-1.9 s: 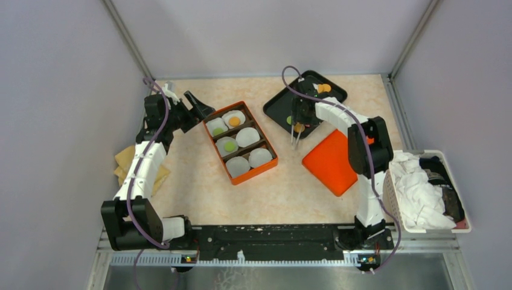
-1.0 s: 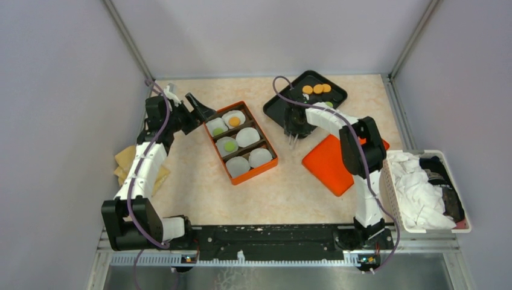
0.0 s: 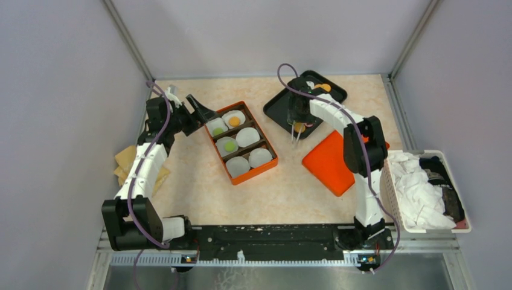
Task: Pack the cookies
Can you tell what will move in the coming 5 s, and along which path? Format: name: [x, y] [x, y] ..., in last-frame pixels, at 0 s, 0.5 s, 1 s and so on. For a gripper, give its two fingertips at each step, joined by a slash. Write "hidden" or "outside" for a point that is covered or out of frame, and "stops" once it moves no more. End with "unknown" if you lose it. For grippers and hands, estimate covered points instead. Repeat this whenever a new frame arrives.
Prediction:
black cookie: hidden hidden hidden hidden [278, 104] [260, 119] [254, 128] [249, 136] [246, 141] stops
metal tongs: [298, 124] [297, 124] [299, 121] [296, 112] [288, 117] [273, 132] [268, 139] [264, 145] [265, 144] [281, 133] [303, 118]
robot's right gripper: [293, 123]/[306, 124] [293, 126]/[305, 127] [296, 124]/[303, 124] [297, 120]/[304, 119] [286, 121]/[293, 120] [267, 143]/[274, 139] [263, 149]/[270, 146] [261, 149]/[269, 145] [262, 145]/[270, 142] [287, 123]/[295, 121] [301, 120]/[309, 120]

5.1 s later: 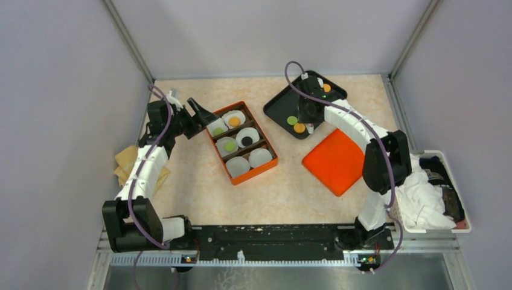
metal tongs: [308, 115] [315, 115] [323, 112] [328, 116] [325, 122] [324, 124] [322, 117] [323, 112] [322, 110] [322, 112] [319, 114]
robot's right gripper: [303, 121]/[311, 121] [311, 122]/[318, 122] [316, 119]/[325, 119] [322, 122]/[331, 123] [318, 126]/[327, 128] [319, 128]/[322, 128] [317, 119]/[322, 120] stops

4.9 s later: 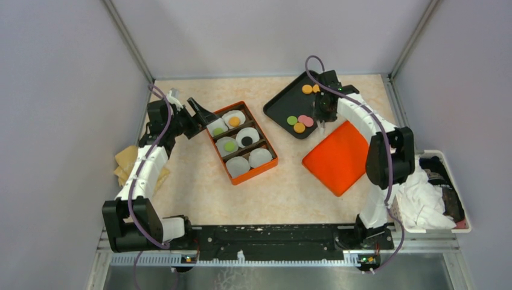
pink cookie: hidden [290, 103] [253, 135] [239, 158] [241, 165] stops
metal tongs: [322, 114] [299, 113] [268, 148] [257, 168] [258, 173] [259, 169] [281, 143] [309, 131] stops
robot's right gripper: [317, 120]/[324, 121] [299, 116]/[306, 116] [267, 150]/[273, 147] [258, 175]/[264, 171] [257, 177]/[264, 172] [256, 172]/[265, 166] [280, 141]/[290, 137] [306, 132]/[315, 130] [313, 134]/[322, 134] [311, 136]/[314, 136] [311, 128]/[314, 128]

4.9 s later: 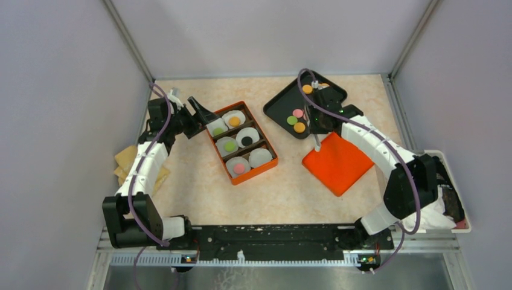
pink cookie: [309, 117] [309, 117] [310, 116] hidden hidden [300, 108] [258, 135] [260, 152] [262, 158] stops
metal tongs: [313, 130] [314, 128] [316, 125] [318, 125] [317, 127] [307, 121] [274, 148] [274, 162] [274, 165] [276, 151] [288, 114]
robot's right gripper: [311, 130]/[314, 130] [312, 133]/[318, 132] [315, 132]/[323, 132] [315, 132]/[324, 131] [314, 132]/[320, 131] [307, 124]/[313, 123] [273, 151]/[279, 148] [275, 170]/[281, 167] [275, 170]/[283, 166] [273, 158]/[279, 155] [283, 112]/[288, 111]

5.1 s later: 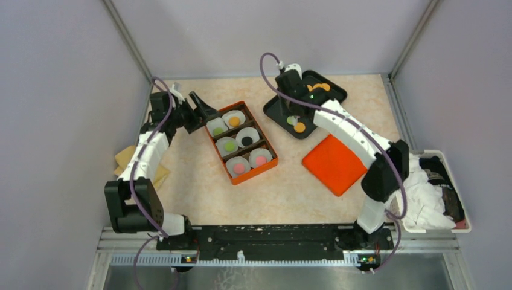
metal tongs: [290, 107] [324, 87] [351, 90] [348, 97] [345, 102] [346, 100] stops
orange box lid: [346, 156] [346, 156] [346, 156] [346, 156] [346, 156] [346, 156] [346, 156] [346, 156] [346, 155] [344, 150] [332, 148]
robot's left gripper: [206, 122]/[218, 112] [204, 123]/[217, 113] [204, 121]/[217, 111] [204, 121]/[217, 111] [204, 121]/[217, 112] [208, 119]/[221, 111] [219, 123]/[234, 116] [224, 136]/[238, 129] [224, 137]/[238, 131] [225, 136]/[240, 130] [243, 136]/[257, 132]
robot's right gripper: [287, 108]/[292, 107] [326, 91]/[331, 91] [351, 101]/[355, 102] [341, 108]/[345, 109] [334, 109]/[345, 113] [324, 118]/[337, 121] [319, 140]/[331, 142] [314, 147]/[326, 149] [309, 146]/[320, 147] [317, 151]/[317, 151] [312, 153]/[312, 153]

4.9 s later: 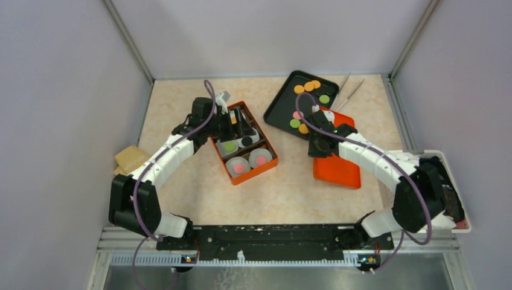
orange box lid: [335, 148] [314, 144] [296, 139] [298, 132] [288, 100] [277, 89] [272, 92] [267, 96] [293, 90] [311, 93] [310, 107]
robot's left gripper: [241, 136]/[255, 132] [264, 135]/[276, 132] [273, 139]/[285, 136] [283, 135]/[284, 135] [276, 117]/[278, 116] [260, 89]/[261, 87] [257, 92]/[258, 90] [253, 95]/[254, 92] [246, 98]/[249, 91] [227, 81]/[227, 81] [212, 106]/[212, 106]
robot's right gripper: [314, 154]/[314, 154] [296, 147]/[296, 147] [279, 144]/[279, 144] [271, 146]/[271, 146] [270, 138]/[283, 131] [273, 142]/[285, 131] [264, 132]/[275, 123] [272, 126]/[274, 124] [289, 102]/[292, 101] [308, 87]/[311, 86] [304, 99]/[307, 99]

